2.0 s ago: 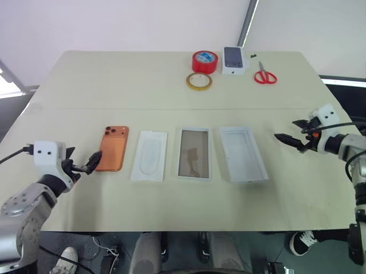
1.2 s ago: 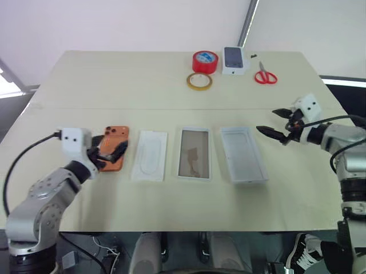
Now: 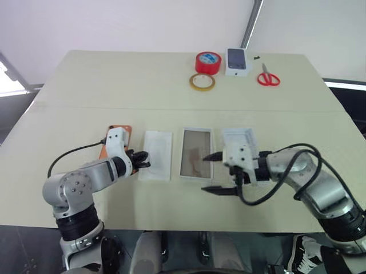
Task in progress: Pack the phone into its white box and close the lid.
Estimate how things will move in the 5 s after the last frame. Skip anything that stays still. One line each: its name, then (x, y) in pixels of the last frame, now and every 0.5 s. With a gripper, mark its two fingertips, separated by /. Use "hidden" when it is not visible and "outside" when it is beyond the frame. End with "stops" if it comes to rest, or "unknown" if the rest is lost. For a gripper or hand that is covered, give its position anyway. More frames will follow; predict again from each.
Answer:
orange phone: (113, 148) (113, 148) (113, 148) (113, 148) (113, 148) (113, 148) (113, 148) (111, 148) (124, 149) (128, 148) (126, 146)
white insert tray: (156, 155) (156, 148) (157, 139) (164, 135) (177, 146) (175, 146) stops
white box base: (194, 154) (188, 151) (181, 148) (176, 146) stops
left gripper: (148, 154)/(150, 164) (148, 146)/(149, 157) (148, 138)/(149, 148) (156, 132)/(155, 143) (175, 138)/(163, 150) (143, 134)/(121, 135) (123, 147)/(101, 142) (109, 145)/(93, 153) (127, 147)/(110, 162) (132, 146)/(116, 162) (129, 144)/(122, 159)
right gripper: (201, 188)/(202, 159) (191, 186)/(193, 161) (180, 176)/(182, 156) (187, 164)/(191, 144) (202, 152)/(208, 134) (177, 135)/(179, 132) (170, 142)/(172, 140) (136, 151)/(137, 148) (137, 154)/(138, 152) stops

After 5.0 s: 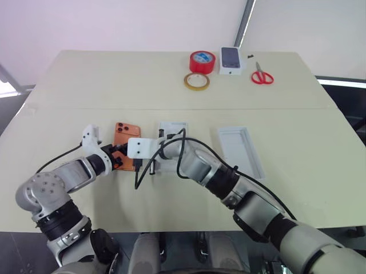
orange phone: (126, 146) (127, 145) (132, 144) (153, 144) (175, 143) (171, 143) (176, 144) (175, 146) (175, 146) (175, 146) (213, 154)
white box base: (174, 147) (174, 147) (174, 147) (174, 147) (174, 147) (174, 147) (174, 147) (174, 147) (174, 147) (174, 147) (213, 155)
white box lid with phone picture: (243, 154) (243, 154) (243, 154) (243, 154) (243, 154) (243, 154) (243, 154) (243, 154) (243, 154) (243, 154) (259, 158)
left gripper: (129, 144)/(122, 159) (128, 144)/(123, 155) (132, 143)/(128, 152) (153, 142)/(149, 151) (174, 140)/(170, 149) (170, 140)/(166, 148) (177, 140)/(172, 148) (178, 135)/(174, 141) (140, 135)/(138, 139) (161, 141)/(159, 144) (196, 151)/(194, 154)
right gripper: (140, 155)/(140, 152) (140, 155)/(140, 152) (145, 152)/(145, 150) (174, 153)/(174, 150) (203, 154)/(204, 151) (208, 150)/(208, 148) (209, 148)/(209, 146) (210, 147)/(211, 145) (202, 141)/(203, 139) (190, 146)/(191, 143) (226, 154)/(227, 151)

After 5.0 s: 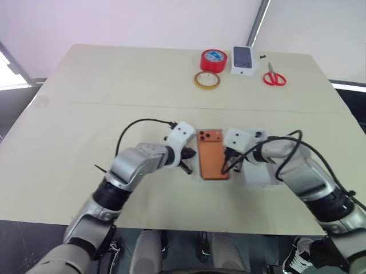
orange phone: (213, 154) (232, 160) (232, 160) (232, 160) (232, 160) (226, 159) (226, 159) (226, 159) (226, 159) hidden hidden
white box base: (213, 155) (232, 162) (232, 162) (232, 162) (232, 162) (226, 160) (226, 160) (226, 160) (226, 160) (228, 161) (230, 161)
white box lid with phone picture: (259, 158) (276, 163) (276, 162) (277, 162) (276, 157) (226, 109) (197, 150) (213, 152) (214, 152) (218, 154) (226, 156)
left gripper: (196, 151)/(194, 154) (214, 157)/(213, 159) (196, 142)/(194, 144) (182, 158)/(181, 160) (187, 164)/(186, 167) (161, 144)/(159, 147) (178, 143)/(177, 145) (208, 143)/(206, 145) (211, 144)/(209, 146) (206, 147)/(205, 149) (211, 152)/(210, 154)
right gripper: (226, 154)/(227, 151) (244, 159)/(244, 157) (259, 147)/(260, 145) (253, 162)/(254, 160) (260, 164)/(260, 161) (220, 112)/(220, 110) (188, 147)/(189, 145) (228, 132)/(228, 130) (249, 141)/(250, 139) (248, 150)/(249, 148) (249, 153)/(250, 151)

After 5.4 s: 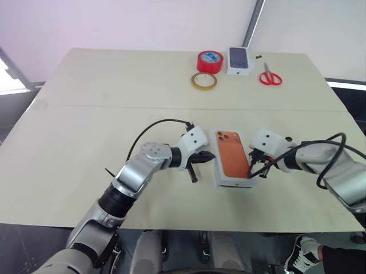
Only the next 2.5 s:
left gripper: (216, 156)/(214, 158) (215, 159)/(214, 160) (212, 158)/(211, 160) (201, 142)/(199, 144) (182, 133)/(181, 136) (156, 130)/(154, 132)
right gripper: (249, 155)/(250, 153) (249, 159)/(250, 157) (249, 162)/(250, 160) (251, 153)/(251, 151) (251, 141)/(252, 139) (251, 130)/(252, 128)

